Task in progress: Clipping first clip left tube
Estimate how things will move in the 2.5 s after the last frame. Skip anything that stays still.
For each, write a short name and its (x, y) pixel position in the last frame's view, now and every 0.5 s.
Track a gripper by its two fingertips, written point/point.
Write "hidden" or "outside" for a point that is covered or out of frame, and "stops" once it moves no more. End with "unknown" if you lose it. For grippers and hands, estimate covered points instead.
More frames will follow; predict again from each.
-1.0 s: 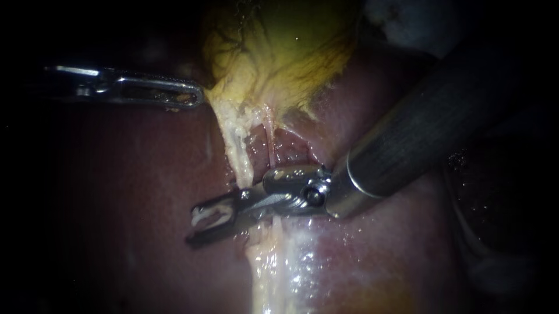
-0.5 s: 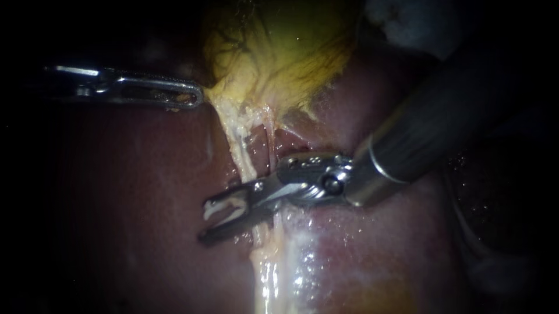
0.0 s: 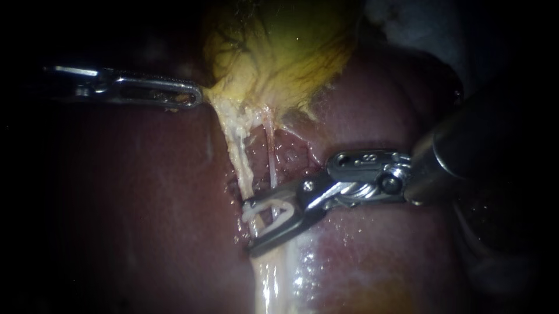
white surgical clip: (268, 214) (283, 212) (283, 208) (257, 213) (255, 235) (248, 240)
right gripper: (244, 206)/(250, 253) (257, 205)/(266, 249) (255, 198)/(265, 240) (230, 206)/(245, 245) (223, 229)/(245, 273) (218, 241)/(228, 264)

